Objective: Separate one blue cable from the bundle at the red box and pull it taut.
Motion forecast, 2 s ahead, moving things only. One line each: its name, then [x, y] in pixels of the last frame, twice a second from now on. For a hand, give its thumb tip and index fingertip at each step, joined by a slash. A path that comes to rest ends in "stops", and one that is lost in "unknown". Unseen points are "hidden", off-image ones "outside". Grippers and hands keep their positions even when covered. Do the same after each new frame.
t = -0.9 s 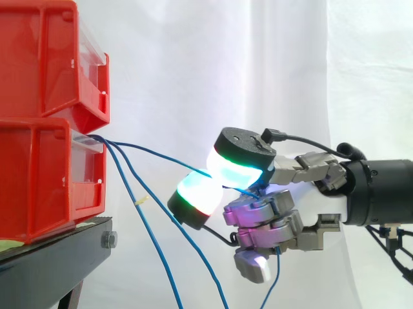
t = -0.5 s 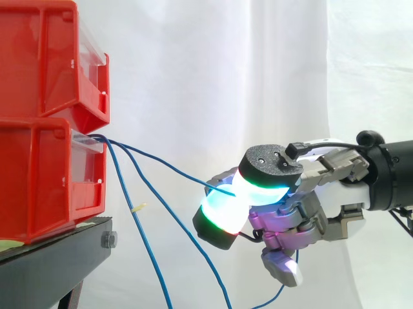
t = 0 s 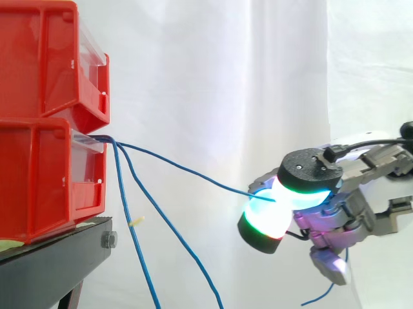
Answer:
thin blue cable: [246, 194] [254, 182] [256, 171] [257, 166] [257, 166]
robot hand with glowing fingertips: [288, 196]/[274, 201] [303, 189]/[288, 194] [301, 177]/[286, 183] [299, 172]/[285, 178] [299, 172]/[285, 178]

